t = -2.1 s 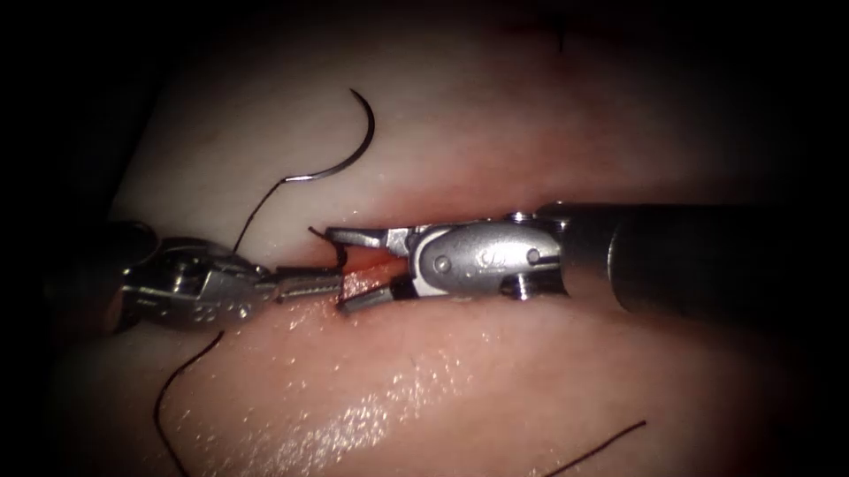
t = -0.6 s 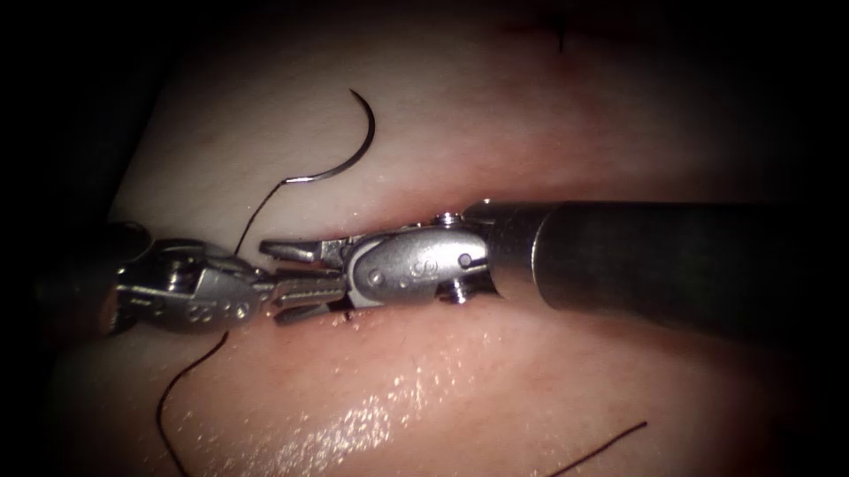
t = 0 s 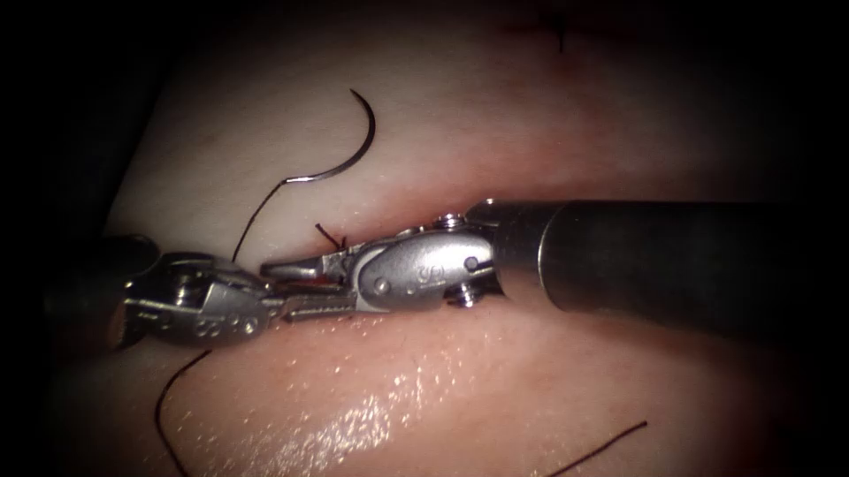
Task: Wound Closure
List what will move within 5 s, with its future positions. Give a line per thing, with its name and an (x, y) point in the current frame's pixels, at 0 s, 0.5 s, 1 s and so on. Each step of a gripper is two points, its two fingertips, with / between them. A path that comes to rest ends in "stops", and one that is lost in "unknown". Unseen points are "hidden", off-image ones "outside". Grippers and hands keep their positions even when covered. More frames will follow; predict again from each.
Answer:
curved suture needle: (345, 143) (345, 143) (345, 143) (342, 150) (338, 159) (341, 158) (361, 139) (385, 116) (382, 116) (362, 134) (354, 142)
long black suture thread: (212, 343) (212, 343) (212, 343) (214, 348) (216, 354) (216, 354) (252, 337) (297, 316) (279, 314) (240, 332) (224, 339)
short black thread scrap: (344, 295) (263, 274) (197, 230) (163, 247) (137, 280) hidden hidden hidden hidden hidden hidden
left gripper: (354, 298)/(354, 311) (273, 277)/(273, 293) (203, 229)/(206, 242) (168, 246)/(177, 271) (143, 278)/(158, 321) (85, 322)/(107, 377) (107, 289)/(125, 345) (149, 237)/(161, 291) (146, 205)/(163, 273) (140, 180)/(180, 282) (201, 155)/(244, 248)
right gripper: (261, 270)/(269, 288) (358, 246)/(363, 326) (443, 251)/(442, 336) (469, 253)/(461, 340) (480, 254)/(464, 343) (481, 267)/(465, 354) (480, 273)/(464, 359) (477, 278)/(461, 362) (473, 280)/(456, 364) (470, 283)/(454, 367) (480, 276)/(463, 360)

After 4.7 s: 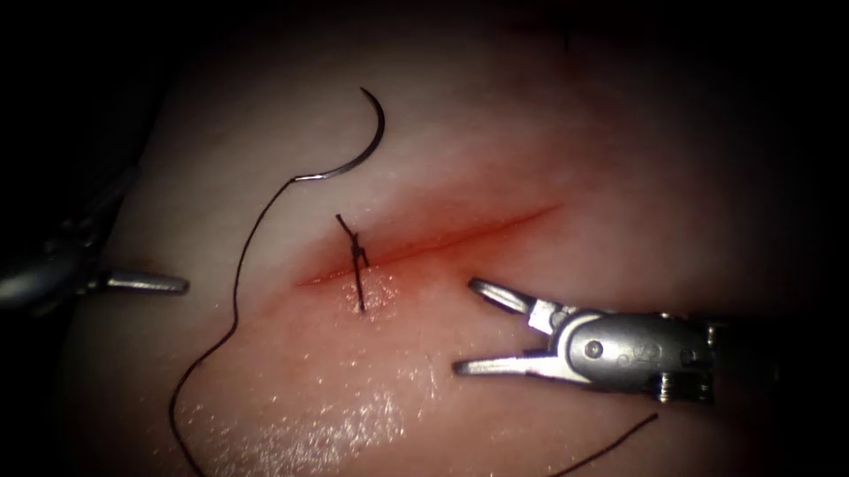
curved suture needle: (354, 142) (354, 142) (354, 142) (354, 142) (354, 142) (367, 109) (381, 140) (394, 171) (412, 216) (428, 245) (436, 251)
long black suture thread: (224, 339) (224, 339) (224, 339) (224, 339) (224, 339) (231, 298) (222, 289) (214, 280) (214, 287) (216, 291) (218, 293)
left gripper: (138, 170)/(187, 286) (243, 144)/(283, 223) (348, 119)/(378, 159) (357, 70)/(407, 134) (370, 109)/(417, 167) (393, 97)/(410, 114) (419, 142)/(424, 160) (445, 187)/(439, 207) (458, 231)/(450, 249) (468, 256)/(459, 269) (475, 259)/(466, 269)
right gripper: (470, 284)/(454, 368) (487, 270)/(469, 355) (505, 257)/(484, 342) (508, 276)/(492, 358) (500, 290)/(486, 371) (497, 298)/(482, 378) (539, 249)/(524, 328) (581, 201)/(566, 278) (523, 155)/(517, 233) (442, 155)/(445, 214) (405, 182)/(413, 221)

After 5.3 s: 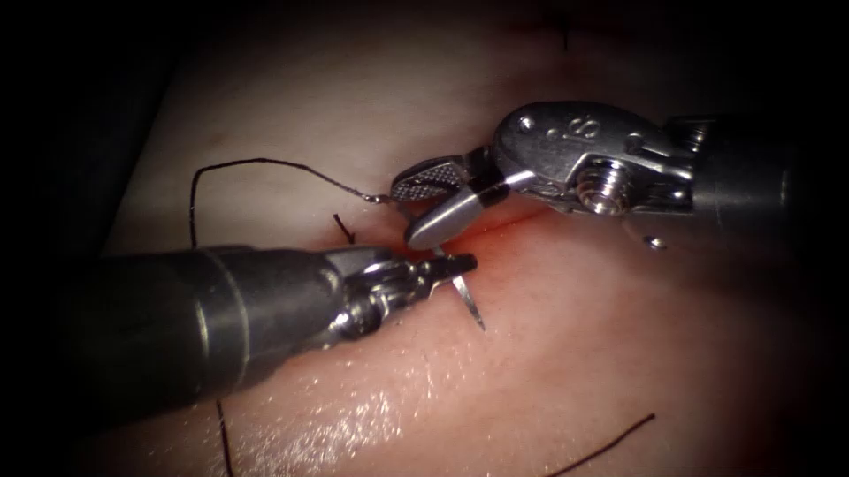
curved suture needle: (435, 253) (438, 253) (448, 229) (460, 183) (456, 199) (447, 206) (423, 207) (444, 224) (447, 225) (440, 224) (503, 182)
long black suture thread: (218, 294) (218, 291) (236, 265) (292, 232) (292, 238) (290, 241) (285, 238) (296, 238) (297, 238) (295, 241) (329, 205)
left gripper: (476, 261)/(468, 270) (480, 264)/(471, 273) (487, 197)/(463, 293) (468, 235)/(460, 301) (475, 225)/(469, 286) (488, 244)/(485, 264) (463, 249)/(460, 267) (482, 269)/(478, 286) (484, 269)/(480, 288) (482, 268)/(478, 286) (472, 217)/(478, 321)
right gripper: (393, 188)/(407, 241) (381, 193)/(387, 220) (393, 164)/(397, 189) (428, 125)/(424, 139) (425, 142)/(422, 157) (419, 148)/(415, 167) (412, 140)/(411, 184) (391, 172)/(401, 209) (394, 175)/(403, 212) (389, 187)/(391, 201) (455, 127)/(459, 148)

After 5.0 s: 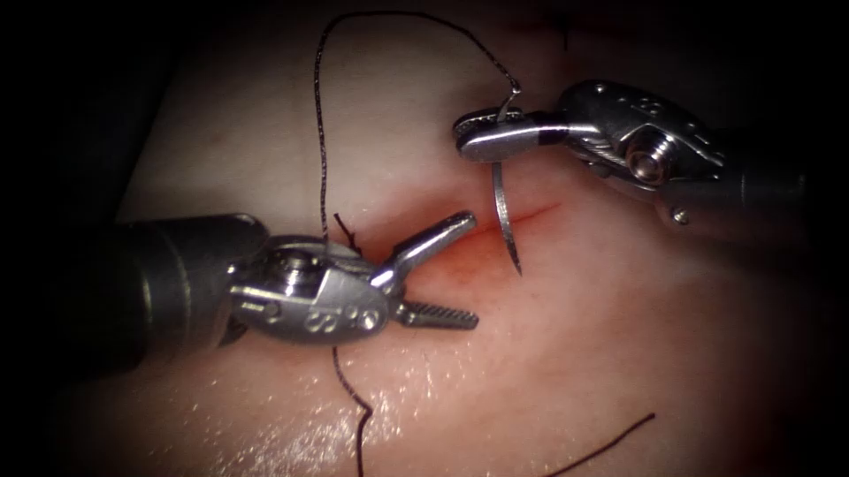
curved suture needle: (503, 182) (484, 184) (475, 144) (469, 143) (467, 149) (465, 154) (465, 168) (470, 199) (475, 231) (481, 241) (472, 258)
long black suture thread: (329, 205) (330, 221) (330, 232) (327, 237) (328, 240) (329, 249) (331, 264) (337, 280) (343, 297) stops
left gripper: (472, 217)/(478, 321) (478, 272)/(480, 285) (470, 269)/(474, 301) (465, 268)/(469, 300) (458, 256)/(469, 314) (463, 279)/(472, 323) (467, 312)/(469, 324) (457, 317)/(459, 329) (447, 321)/(450, 333) (450, 320)/(453, 332) (443, 317)/(446, 329)
right gripper: (455, 127)/(459, 148) (443, 130)/(447, 154) (442, 90)/(442, 113) (438, 88)/(438, 112) (436, 95)/(436, 120) (432, 102)/(432, 127) (433, 118)/(432, 143) (440, 156)/(438, 179) (447, 193)/(445, 215) (452, 207)/(447, 229) (447, 225)/(440, 246)

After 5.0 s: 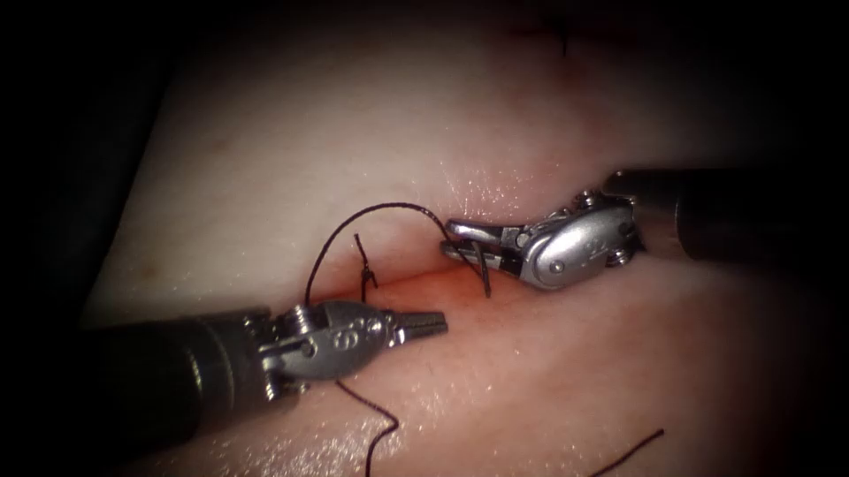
curved suture needle: (472, 258) (477, 258) (474, 263) (474, 258) (469, 236) (461, 229) (461, 219) (459, 231) (452, 245) (455, 244) (456, 235)
long black suture thread: (345, 297) (347, 289) (347, 284) (358, 282) (358, 275) (333, 275) (333, 273) (331, 278) (326, 284) (326, 280) (327, 276)
left gripper: (443, 317)/(446, 329) (446, 304)/(448, 316) (444, 290)/(447, 302) (462, 297)/(465, 309) (476, 307)/(478, 318) (463, 318)/(466, 330) (463, 320)/(466, 332) (463, 321)/(466, 333) (460, 317)/(462, 330) stops
right gripper: (447, 225)/(440, 246) (451, 224)/(446, 246) (445, 228)/(440, 250) (444, 225)/(440, 247) (442, 193)/(440, 215) (429, 183)/(426, 199) (430, 184)/(426, 196) (428, 206)/(425, 216) (407, 202)/(408, 220) (432, 183)/(435, 225) (430, 167)/(431, 196)

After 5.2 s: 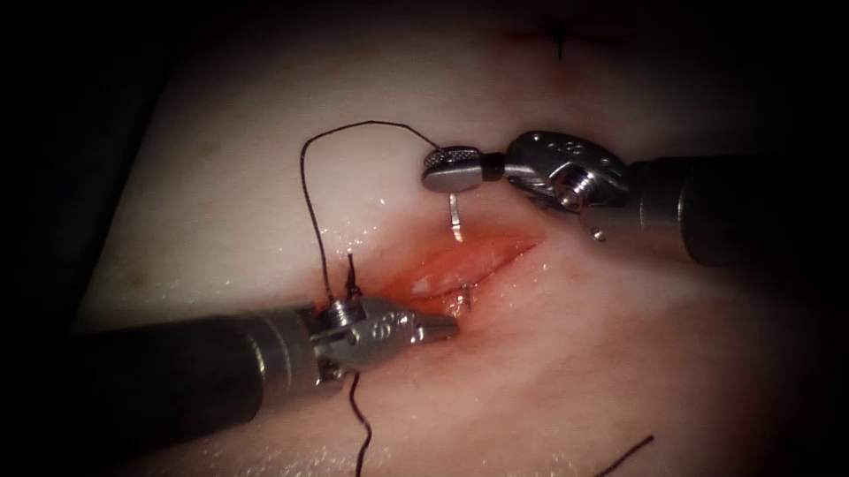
curved suture needle: (456, 231) (460, 241) (464, 284) (467, 254) (471, 273) (476, 292) (485, 301) (497, 297) (493, 266) (479, 220) (466, 174)
long black suture thread: (328, 274) (328, 284) (325, 294) (329, 282) (341, 286) (352, 289) (367, 293) (375, 300) (390, 300) (415, 294) (439, 289)
left gripper: (455, 319)/(458, 333) (447, 323)/(450, 337) (447, 323)/(450, 338) (456, 289)/(460, 325) (476, 294)/(481, 325) (496, 300)/(501, 325) (514, 308)/(521, 327) (529, 311)/(534, 333) (528, 289)/(531, 314) (517, 253)/(519, 280) (505, 217)/(507, 245)
right gripper: (426, 160)/(424, 180) (431, 178)/(427, 192) (432, 217)/(434, 237) (512, 166)/(519, 191) (524, 180)/(529, 201) (535, 194)/(539, 211) (540, 206)/(542, 219) (537, 222)/(539, 235) (536, 230)/(541, 248) (540, 230)/(547, 255) (543, 229)/(553, 262)

